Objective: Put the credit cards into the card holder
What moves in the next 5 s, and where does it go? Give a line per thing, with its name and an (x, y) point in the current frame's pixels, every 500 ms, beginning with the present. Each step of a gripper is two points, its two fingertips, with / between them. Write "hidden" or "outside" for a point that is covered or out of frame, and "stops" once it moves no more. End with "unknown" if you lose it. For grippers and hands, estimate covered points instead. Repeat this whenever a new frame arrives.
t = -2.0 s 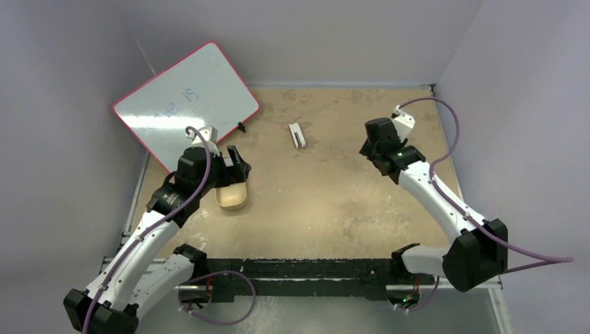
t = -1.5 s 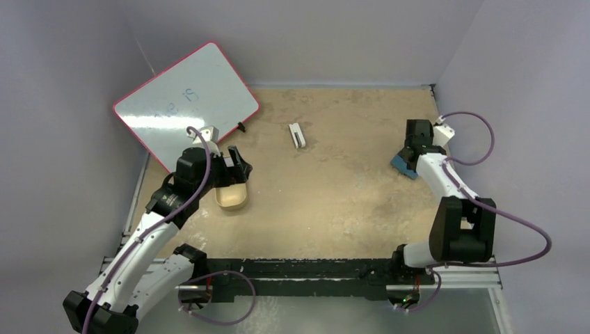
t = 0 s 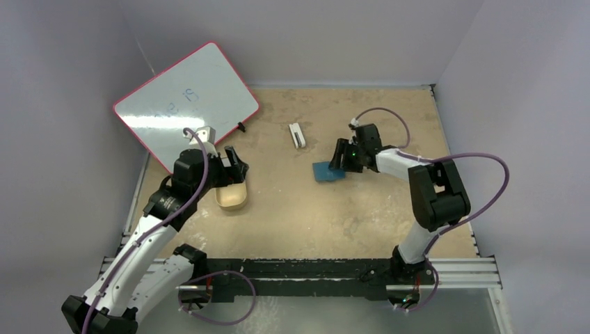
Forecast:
blue card holder: (329, 171) (313, 174) (297, 177) (298, 178) (299, 179) (299, 179) (304, 183) (312, 186) (328, 189) stops
robot's left gripper: (224, 168)/(247, 165) (234, 173)/(252, 171) (256, 166)/(263, 165) (268, 172)/(273, 171) (274, 171)/(279, 170) (281, 176)/(285, 175) (285, 178)/(289, 176) (301, 186)/(304, 185) (290, 185)/(295, 183) (302, 179)/(308, 178) (310, 190)/(313, 189)
robot's right gripper: (329, 167)/(342, 169) (296, 171)/(311, 168) (301, 176)/(314, 184) (298, 171)/(309, 181) (301, 168)/(311, 180) (298, 166)/(307, 178) (295, 169)/(300, 174) (299, 168)/(305, 172) (309, 176)/(319, 180) (334, 175)/(345, 178) (327, 184)/(334, 186)

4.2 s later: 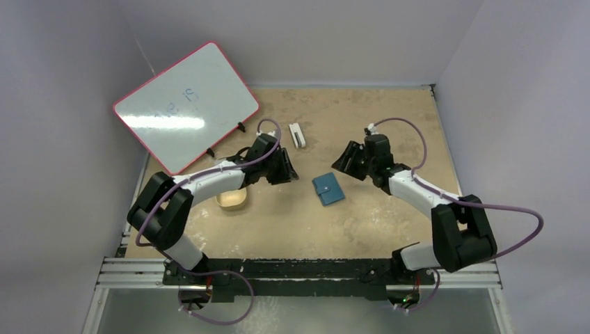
blue card holder: (328, 189) (328, 189) (322, 191) (315, 191) (315, 191) (314, 191) (314, 191) stops
robot's left gripper: (292, 180)/(298, 177) (307, 187)/(311, 186) (309, 191)/(312, 190) (308, 185)/(315, 183) (308, 188)/(316, 188) (307, 189)/(312, 189) (298, 186)/(299, 186) (306, 185)/(314, 186) (307, 191)/(316, 192) (310, 187)/(310, 187) (299, 184)/(300, 184)
robot's right gripper: (332, 166)/(343, 170) (330, 181)/(340, 185) (328, 187)/(330, 188) (324, 187)/(324, 187) (322, 184)/(322, 184) (322, 186)/(322, 186) (322, 187)/(322, 187) (322, 188)/(322, 188) (323, 189)/(323, 189) (323, 189)/(323, 189) (324, 191)/(331, 193)

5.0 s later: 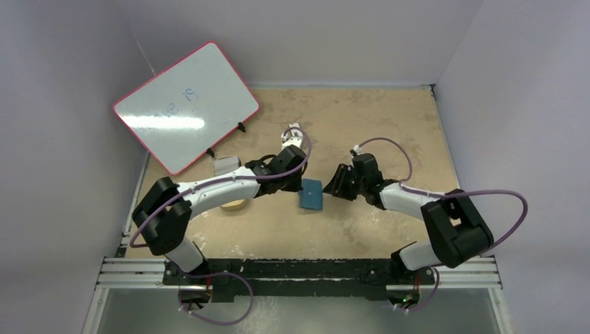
blue card holder: (311, 195) (314, 194) (315, 194) (321, 193) (322, 194) (323, 196) (310, 196) (312, 197) (316, 197) (318, 197) (321, 198)
robot's right gripper: (324, 190)/(331, 192) (318, 184)/(331, 188) (315, 187)/(328, 191) (324, 186)/(334, 189) (333, 185)/(345, 188) (343, 188)/(355, 191) (321, 171)/(325, 172) (306, 188)/(315, 189) (306, 188)/(317, 189) (307, 190)/(317, 191) (318, 191)/(329, 192)

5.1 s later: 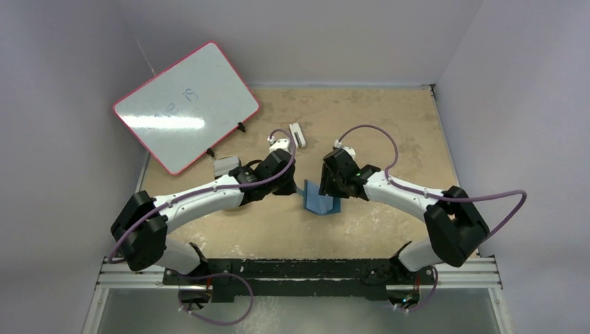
robot's left gripper: (294, 186)/(295, 186) (289, 192)/(289, 192) (287, 195)/(288, 195) (285, 197)/(286, 197) (285, 197)/(286, 197) (289, 193)/(293, 192) (312, 193)/(315, 193) (311, 199)/(313, 198) (317, 199)/(318, 199) (322, 199)/(324, 199) (323, 197)/(324, 197)
robot's right gripper: (321, 191)/(333, 192) (329, 193)/(342, 194) (334, 195)/(343, 196) (335, 197)/(345, 198) (338, 198)/(347, 198) (334, 195)/(342, 196) (333, 195)/(341, 196) (322, 186)/(327, 187) (310, 187)/(317, 188) (312, 193)/(319, 194) (310, 198)/(318, 199)

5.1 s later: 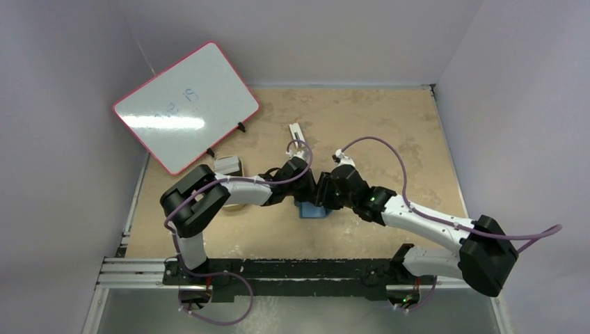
blue card holder: (314, 203) (315, 203) (315, 203) (312, 203) (307, 204) (311, 204) (316, 205) (321, 205) (325, 202) (326, 201) (330, 202)
robot's left gripper: (322, 197)/(323, 197) (319, 196)/(321, 196) (334, 190)/(335, 190) (329, 192)/(331, 191) (292, 180)/(297, 179) (288, 193)/(296, 192) (291, 196)/(299, 194) (298, 198)/(306, 196) (303, 202)/(310, 199) (310, 198)/(313, 196) (315, 194)/(317, 192)
robot's right gripper: (310, 198)/(318, 199) (309, 198)/(317, 200) (317, 195)/(323, 195) (323, 199)/(329, 200) (314, 198)/(320, 199) (305, 196)/(312, 196) (315, 203)/(323, 204) (323, 206)/(330, 207) (326, 205)/(332, 206) stops

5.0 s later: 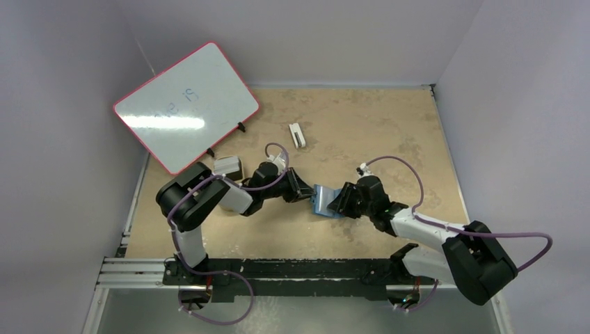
robot's right gripper: (328, 206)/(334, 208) (325, 203)/(335, 206) (320, 197)/(335, 201) (319, 199)/(334, 203) (329, 199)/(343, 202) (334, 197)/(346, 199) (311, 201)/(330, 202) stops

